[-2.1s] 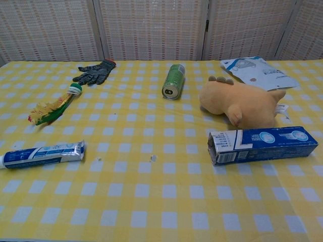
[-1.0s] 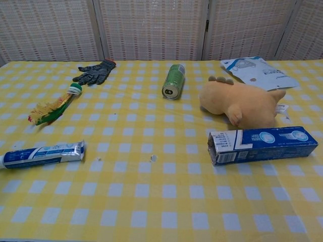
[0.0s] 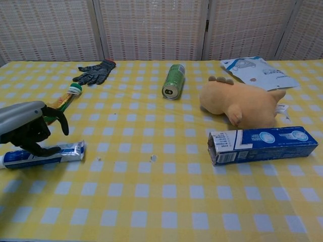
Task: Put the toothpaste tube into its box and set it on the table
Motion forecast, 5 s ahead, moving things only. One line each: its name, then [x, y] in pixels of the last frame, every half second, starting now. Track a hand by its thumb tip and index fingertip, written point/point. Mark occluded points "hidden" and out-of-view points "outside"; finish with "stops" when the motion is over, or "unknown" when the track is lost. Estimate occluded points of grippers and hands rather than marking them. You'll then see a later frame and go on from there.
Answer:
blue and white toothpaste tube: [42, 155] [42, 155] [42, 155] [42, 155] [38, 153] [41, 146] [54, 137] [69, 125] [58, 113] [52, 110] [52, 109]
left robot hand: [60, 149]/[67, 134] [66, 156]/[75, 138] [69, 160]/[77, 141] [69, 160]/[76, 142] [66, 157]/[72, 140] [65, 144]/[71, 126] [59, 121]/[65, 98] [51, 102]/[58, 75] [41, 91]/[46, 63] [36, 89]/[41, 62] [35, 88]/[39, 62]
right robot hand: outside outside outside outside outside outside outside [319, 128]/[306, 86] [304, 156]/[267, 117] [293, 163]/[259, 126] [286, 157]/[255, 122]

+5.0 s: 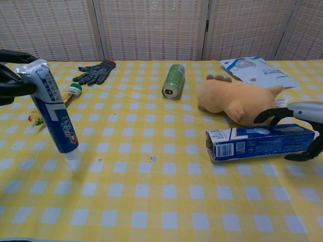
blue and white toothpaste tube: [52, 109] [52, 110] [52, 111] [47, 108] [45, 99] [44, 58] [68, 24] [91, 18] [107, 18] [105, 17] [116, 17]
blue toothpaste box: [259, 142] [261, 147] [263, 147] [265, 144] [255, 136] [224, 104] [188, 104] [160, 105] [142, 104] [141, 102] [153, 99]
left robot hand: [35, 88]/[39, 62] [37, 90]/[41, 63] [37, 91]/[41, 64] [31, 88]/[35, 62] [28, 77]/[31, 50] [25, 26]/[24, 0] outside outside outside outside outside
right robot hand: [286, 157]/[255, 122] [283, 154]/[252, 120] [283, 157]/[259, 129] [281, 151]/[262, 127] [274, 146]/[257, 119] [245, 126]/[237, 94] [207, 128]/[204, 98] [179, 132]/[180, 102] [161, 129]/[164, 100] [161, 128]/[164, 98] [172, 125]/[175, 95]

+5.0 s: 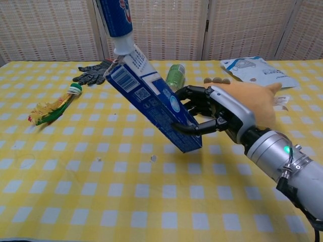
blue and white toothpaste tube: [116, 17] [114, 17] [115, 16] [117, 15] [119, 23] hidden hidden hidden hidden hidden hidden
blue toothpaste box: [153, 99] [154, 95] [149, 87] [145, 74] [140, 60] [139, 66] [159, 77] [198, 112] [214, 141] [215, 153] [215, 154]
left robot hand: outside outside outside outside [64, 1]/[68, 0] [64, 7]/[67, 0] [56, 23]/[56, 0] [13, 58]/[0, 30] outside outside outside
right robot hand: [172, 125]/[175, 95] [173, 122]/[175, 93] [168, 117]/[171, 87] [165, 108]/[169, 77] [163, 97]/[167, 65] [164, 96]/[168, 63] [184, 102]/[183, 68] [217, 130]/[211, 97] [229, 154]/[218, 122] [236, 161]/[217, 116] outside

